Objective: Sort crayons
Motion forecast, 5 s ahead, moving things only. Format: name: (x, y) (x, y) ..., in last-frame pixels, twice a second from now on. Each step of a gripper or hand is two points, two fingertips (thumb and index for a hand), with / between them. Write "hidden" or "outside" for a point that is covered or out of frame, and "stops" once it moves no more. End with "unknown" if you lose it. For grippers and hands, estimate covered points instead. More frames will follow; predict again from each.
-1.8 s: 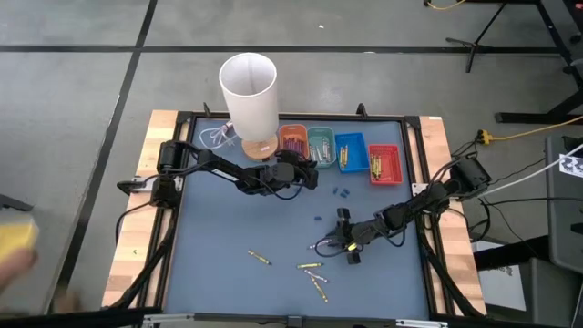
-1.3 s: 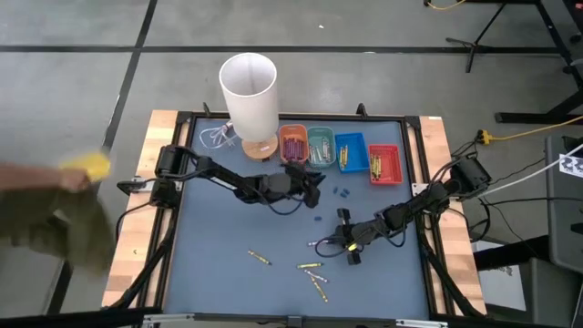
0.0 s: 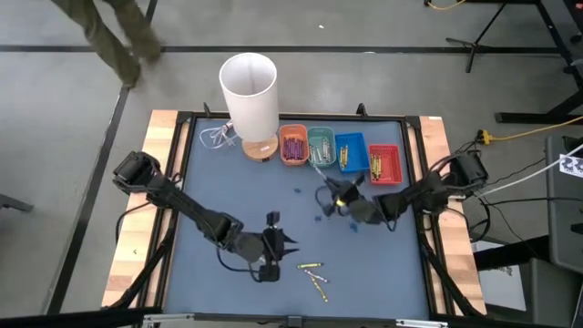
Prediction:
white crayon: (320, 173) (322, 163) (323, 155) stops
yellow crayon: (260, 258) hidden hidden hidden hidden hidden hidden (292, 241) (323, 206) hidden hidden
robot's left gripper: (299, 245)/(298, 250) (295, 252)/(294, 257) (280, 258)/(280, 263) (267, 262)/(267, 267) (259, 256)/(258, 260) (259, 254)/(258, 259) (262, 256)/(261, 257) (285, 249)/(285, 250) (320, 211)/(321, 212) (357, 195)/(357, 195) (377, 176)/(377, 177)
robot's right gripper: (325, 180)/(326, 179) (321, 156)/(322, 156) (323, 150)/(324, 149) (321, 152)/(327, 148) (321, 156)/(327, 151) (318, 160)/(324, 155) (313, 169)/(317, 162) (330, 177)/(332, 168) (346, 175)/(347, 166) (352, 175)/(351, 166) (353, 170)/(352, 160)

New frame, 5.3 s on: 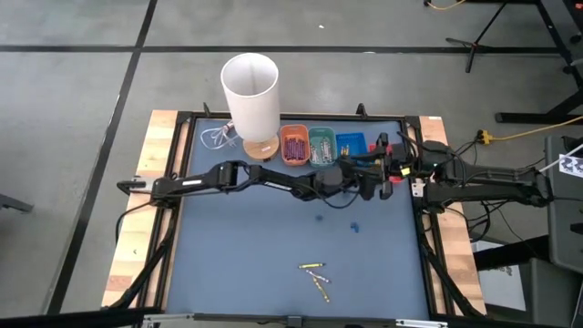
robot's left gripper: (379, 166)/(379, 167) (376, 153)/(376, 154) (377, 163)/(377, 164) (377, 163)/(377, 163) (378, 166)/(378, 166) (379, 166)/(379, 167) (379, 166)/(379, 167) (378, 167)/(380, 169) (382, 195)/(383, 199) (359, 220)/(359, 224) (328, 248)/(328, 252)
robot's right gripper: (353, 168)/(353, 158) (354, 166)/(354, 156) (355, 159)/(357, 151) (375, 149)/(381, 144) (379, 156)/(385, 152) (376, 160)/(382, 157) (379, 158)/(380, 157) (384, 156)/(385, 155) stops

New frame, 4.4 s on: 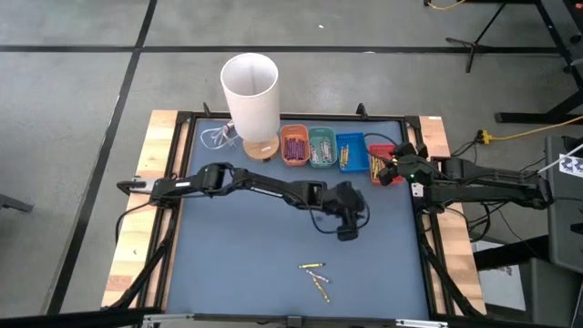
robot's left gripper: (367, 213)/(367, 217) (330, 246)/(330, 249) (321, 256)/(321, 260) (316, 261)/(317, 265) (319, 263)/(320, 266) stops

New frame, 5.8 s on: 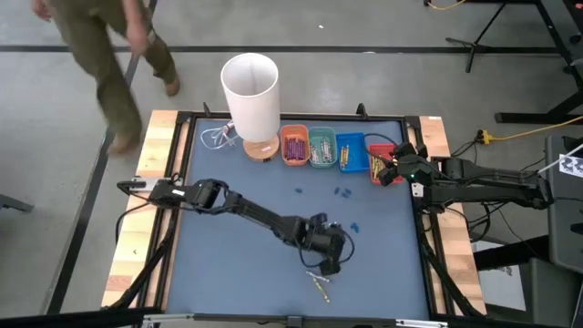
hand on the left: (132, 49)/(138, 55) (115, 115)/(124, 117) outside outside outside outside outside outside outside outside outside
robot's left gripper: (335, 246)/(335, 247) (370, 207)/(370, 207) (375, 193)/(375, 193) (383, 179)/(383, 179) (385, 176)/(385, 176) (385, 176)/(385, 176) (385, 176)/(385, 176) (384, 174)/(386, 179) (354, 180)/(356, 186) (303, 184)/(304, 189) (263, 194)/(265, 200)
robot's right gripper: (382, 159)/(389, 154) (374, 176)/(379, 170) (384, 195)/(387, 188) (375, 193)/(377, 186) (374, 199)/(375, 192) (368, 192)/(368, 184) (368, 188)/(368, 185) (369, 188)/(369, 186) (370, 182)/(371, 181) (376, 161)/(377, 159) (374, 161)/(376, 159)

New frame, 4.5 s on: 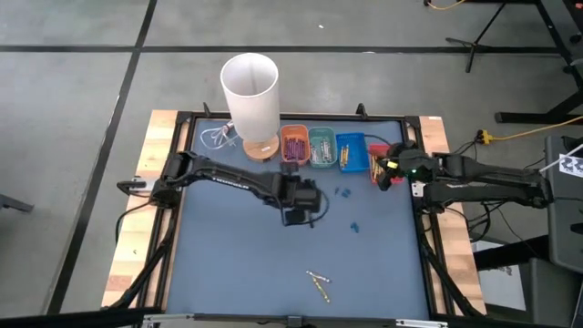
robot's left gripper: (303, 184)/(304, 189) (263, 194)/(265, 200) (266, 213)/(267, 218) (271, 216)/(272, 222) stops
robot's right gripper: (376, 161)/(377, 159) (374, 161)/(376, 159) (370, 165)/(376, 159) (345, 209)/(345, 200) (343, 245)/(342, 236) (341, 245)/(341, 236) (335, 260)/(335, 250) (327, 276)/(326, 265) (323, 280)/(323, 270) (320, 282)/(320, 271) (320, 284)/(321, 274)

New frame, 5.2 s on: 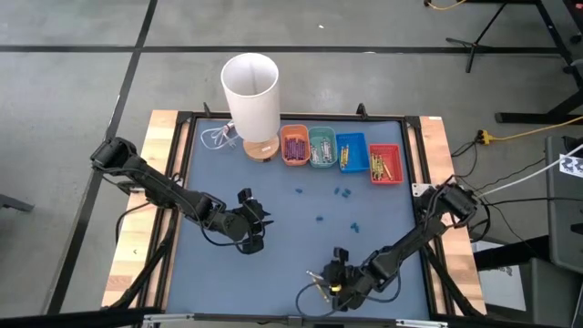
white crayon: (318, 276) (318, 276) (318, 276) (320, 250) (324, 206) (326, 179) hidden hidden hidden (322, 157) (322, 157)
robot's right gripper: (321, 287)/(322, 277) (323, 285)/(323, 275) (324, 280)/(324, 279) (326, 263)/(327, 262) (324, 198)/(325, 197) (330, 159)/(331, 159) (324, 155)/(325, 154) (322, 156)/(326, 153) (316, 167)/(321, 163) (306, 206)/(310, 200) (319, 259)/(320, 251)

